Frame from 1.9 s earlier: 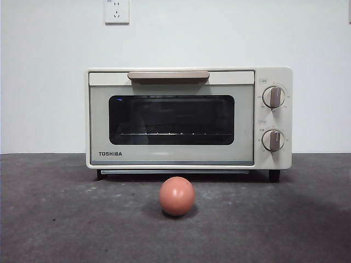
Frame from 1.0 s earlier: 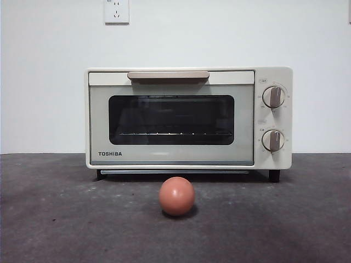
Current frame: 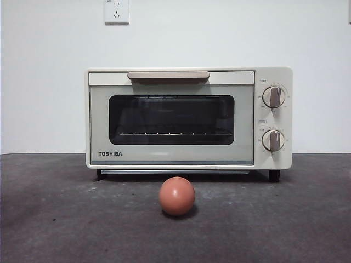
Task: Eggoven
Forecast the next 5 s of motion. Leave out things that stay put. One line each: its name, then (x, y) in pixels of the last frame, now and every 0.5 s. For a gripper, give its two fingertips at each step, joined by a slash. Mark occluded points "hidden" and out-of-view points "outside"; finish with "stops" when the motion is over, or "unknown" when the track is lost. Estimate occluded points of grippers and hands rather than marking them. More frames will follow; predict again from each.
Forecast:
brown egg: (177, 196) (177, 196) (177, 196) (177, 196) (177, 196) (177, 196) (177, 196) (182, 178) (195, 97) hidden hidden
left gripper: outside outside outside outside outside outside outside outside (31, 16)/(35, 10) (104, 31)/(108, 26) (144, 62)/(148, 58)
right gripper: outside outside (270, 39)/(301, 73) (189, 123)/(224, 140) (159, 173)/(199, 178) (156, 190)/(197, 194) (154, 197)/(196, 200) (161, 186)/(199, 188) (174, 101)/(211, 106) outside outside

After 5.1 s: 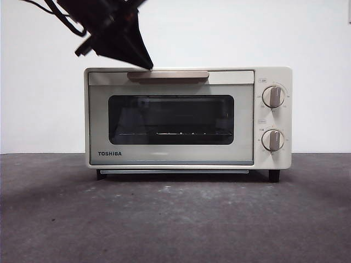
brown egg: hidden hidden hidden hidden hidden (235, 55) (223, 86) (215, 119) (215, 128) stops
toaster oven door: (172, 118) (172, 118) (171, 118) (168, 151) (166, 173) (166, 176) stops
left gripper: (150, 70)/(153, 66) (156, 73)/(159, 70) (175, 77)/(178, 73) (199, 95)/(205, 90) (179, 48)/(185, 43) outside (37, 35)/(41, 28) (35, 39)/(40, 32) (35, 40)/(40, 33) (35, 40)/(40, 33) (42, 44)/(47, 37)
right gripper: outside outside outside outside outside (216, 54)/(247, 70) (205, 86)/(235, 96) (200, 119)/(227, 125) (200, 129)/(228, 134) (199, 128)/(229, 135) (205, 97)/(235, 108)

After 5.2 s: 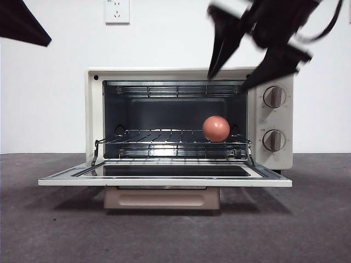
brown egg: (216, 129) (216, 129) (216, 129) (219, 119) (212, 123) stops
toaster oven door: (166, 176) (166, 176) (166, 176) (173, 144) (173, 118) stops
left gripper: (47, 47)/(51, 39) (57, 149)/(60, 144) (68, 193)/(72, 188) (82, 167)/(85, 162) (103, 122)/(104, 118) (104, 101)/(106, 96) (78, 68)/(82, 63) (52, 39)/(56, 33) (44, 33)/(48, 27) (44, 32)/(48, 25) (23, 11)/(27, 5)
right gripper: (209, 78)/(239, 92) outside outside outside outside outside outside (311, 14)/(315, 20) (295, 26)/(299, 33) (299, 27)/(303, 34) (299, 26)/(303, 34)

